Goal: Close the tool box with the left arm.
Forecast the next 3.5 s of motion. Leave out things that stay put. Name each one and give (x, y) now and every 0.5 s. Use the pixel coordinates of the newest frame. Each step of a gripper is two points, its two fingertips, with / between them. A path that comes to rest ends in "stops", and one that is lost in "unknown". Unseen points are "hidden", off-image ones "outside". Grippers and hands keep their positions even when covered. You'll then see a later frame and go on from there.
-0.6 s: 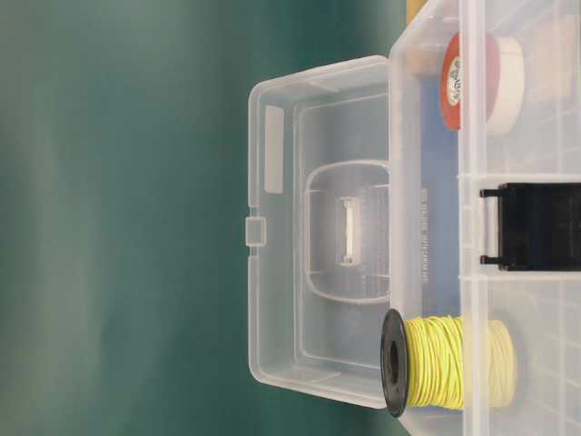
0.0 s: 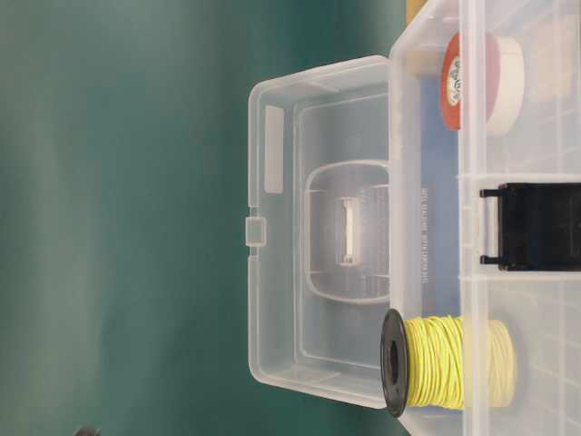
clear plastic toolbox lid: (322, 232) (322, 232) (322, 232) (309, 232) (296, 233) (293, 233) (335, 230) (377, 227)
black robot gripper: outside outside (251, 276)/(255, 281) (224, 286)/(229, 291) (197, 295)/(204, 301) (175, 302)/(183, 310) outside outside

